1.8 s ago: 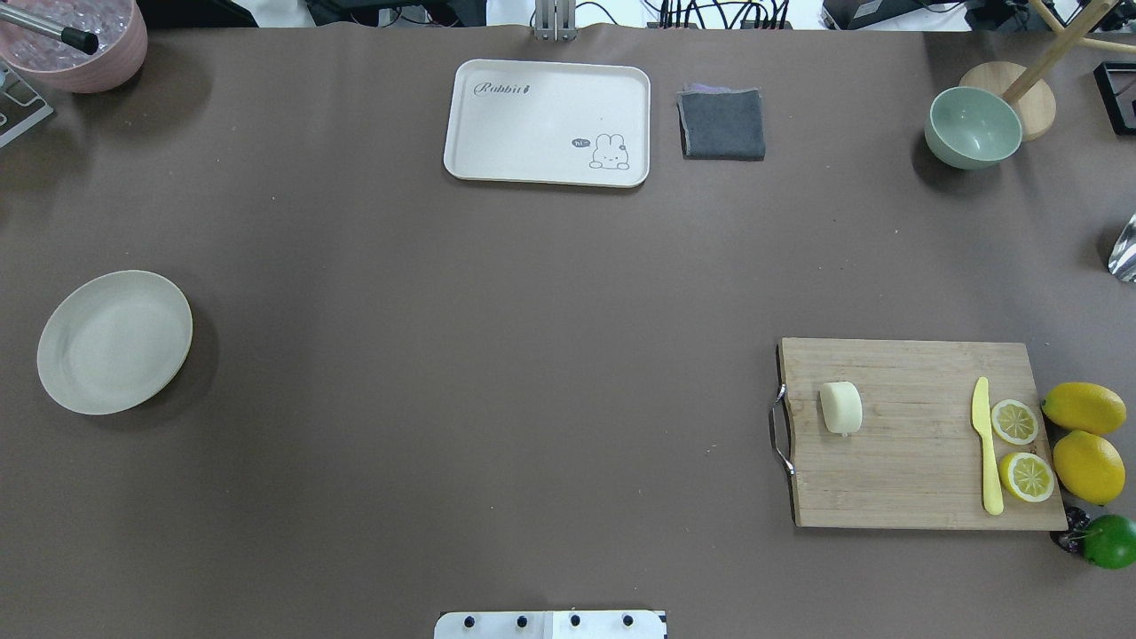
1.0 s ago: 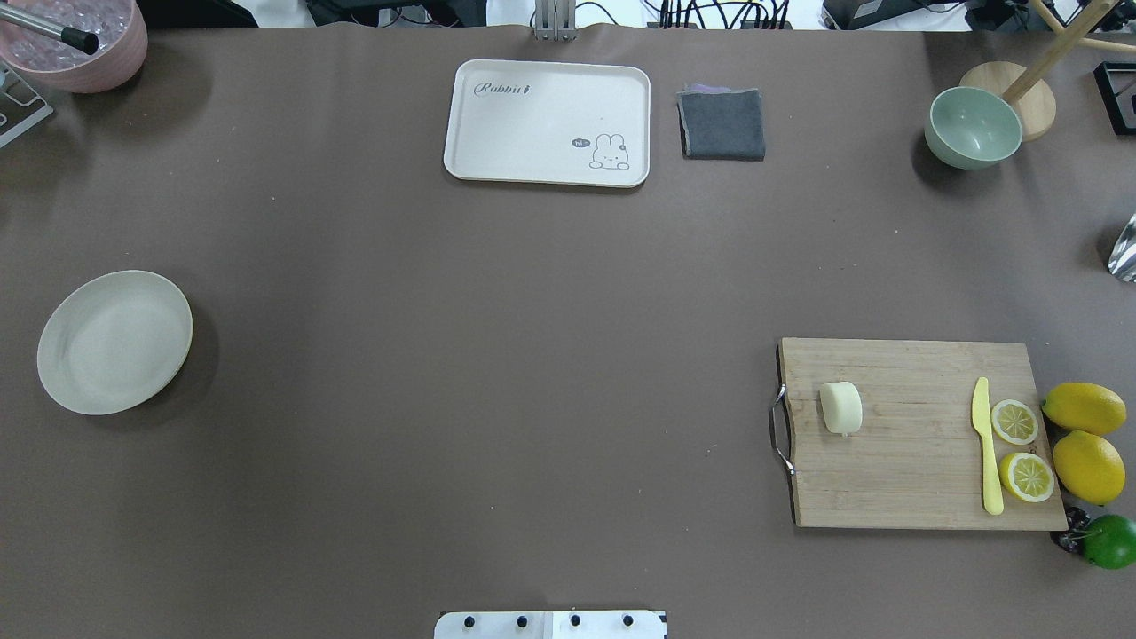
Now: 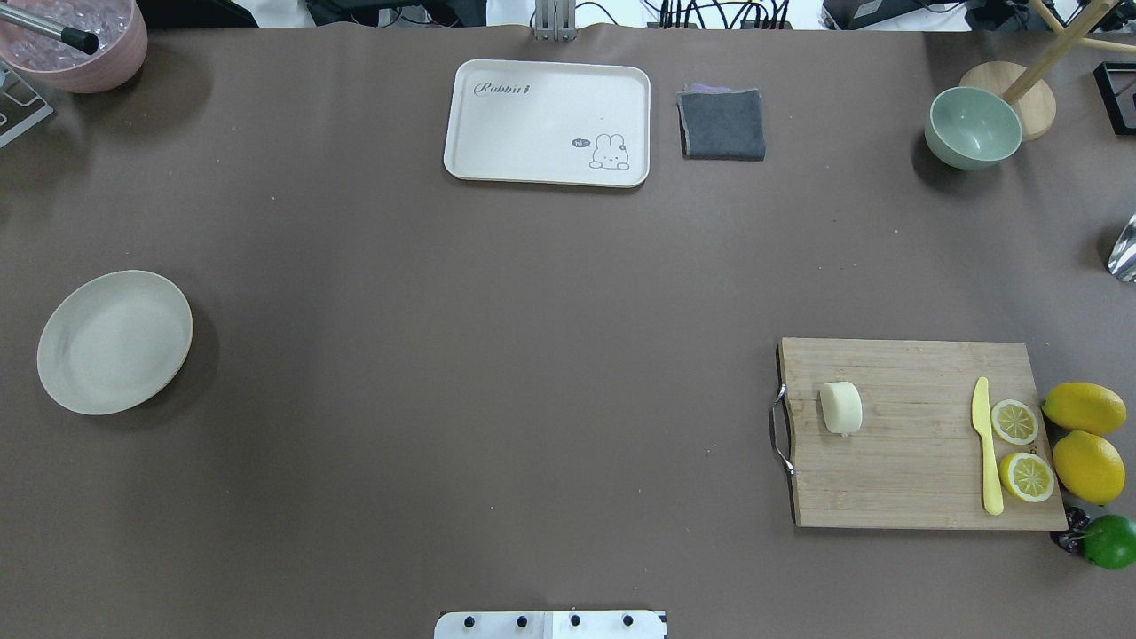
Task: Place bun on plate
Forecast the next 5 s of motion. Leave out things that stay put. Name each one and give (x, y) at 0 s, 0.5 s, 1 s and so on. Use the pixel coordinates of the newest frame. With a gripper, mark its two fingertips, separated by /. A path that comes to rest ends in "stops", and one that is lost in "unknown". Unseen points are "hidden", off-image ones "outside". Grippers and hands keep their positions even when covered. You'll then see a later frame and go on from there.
round white plate: (114, 343) (114, 343) (114, 343) (114, 343) (114, 343) (114, 343) (117, 343) (128, 338) (202, 313) (327, 271) (431, 259)
robot's left gripper: outside outside outside outside/(46, 263) (27, 275)/(69, 290) (48, 293)/(81, 306) (60, 301)/(86, 313) (71, 311)/(73, 312) (95, 287)/(97, 288) (206, 226)/(208, 226) (381, 262)/(383, 262)
robot's right gripper: outside outside (1133, 96)/outside (1134, 93)/outside outside outside outside stops

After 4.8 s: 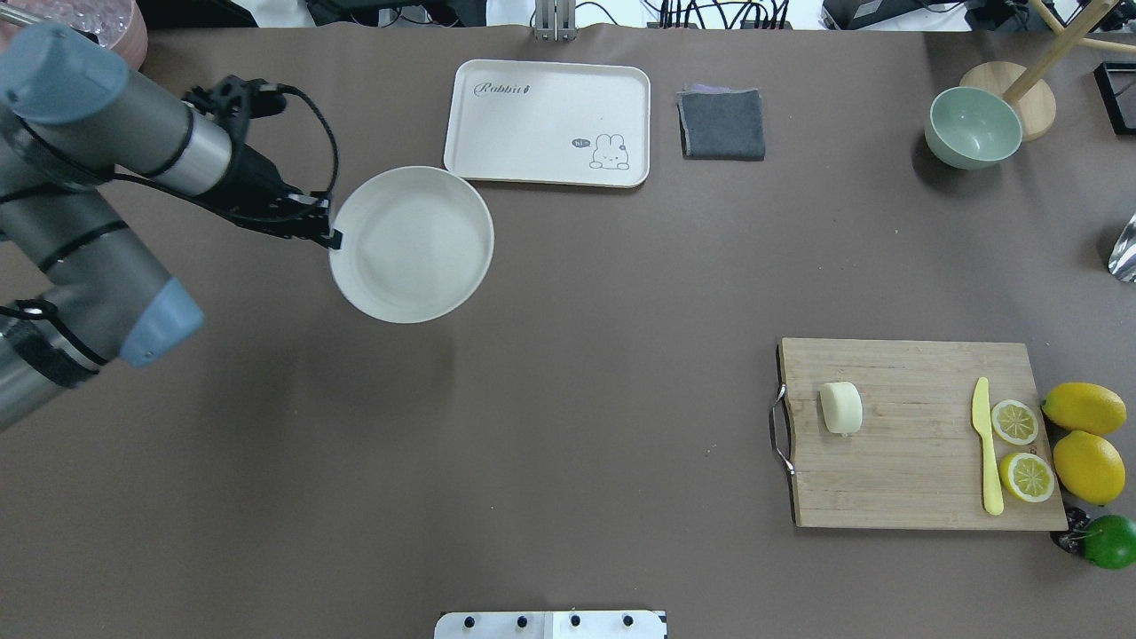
round white plate: (412, 243) (472, 292) (532, 342) (562, 366) stops
robot's left gripper: (330, 241)/(332, 241) (451, 314)/(453, 314) (483, 363)/(495, 363) (443, 330)/(504, 327) (360, 244)/(420, 239) (296, 200)/(356, 196) (258, 163)/(319, 156) (219, 137)/(281, 130) (192, 122)/(254, 116) (181, 126)/(244, 120) (175, 122)/(239, 117)
robot's right gripper: outside outside outside outside (1075, 125)/outside (1002, 185)/(1061, 174) (900, 274)/(960, 268) (819, 356)/(883, 347) (801, 390)/(866, 377) (807, 400)/(869, 386) (826, 399)/(849, 394)

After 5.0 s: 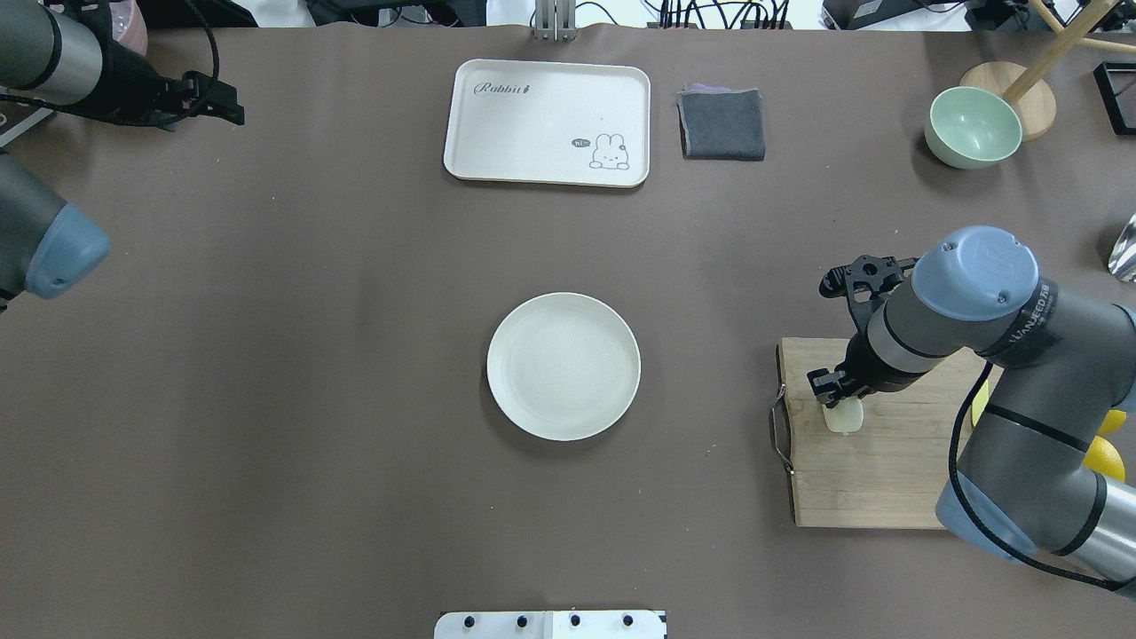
white steamed bun: (843, 408) (782, 377) (721, 346) (614, 347) (569, 366) (583, 359) (607, 347) stops
robot's left gripper: (175, 122)/(239, 117) (176, 125)/(240, 120) (180, 127)/(243, 122) (186, 128)/(249, 123) (198, 140)/(261, 137) (199, 143)/(261, 140) (194, 139)/(257, 135) (144, 109)/(208, 104) outside/(53, 43) outside outside
robot's right gripper: (825, 400)/(850, 394) (800, 377)/(808, 375) (695, 328)/(702, 326) (603, 337)/(609, 335) (562, 355)/(568, 353) (546, 369)/(571, 362) (532, 361)/(595, 343) (577, 285)/(641, 271) (708, 179)/(770, 164) (856, 113)/(921, 97) (990, 52)/(1060, 34)

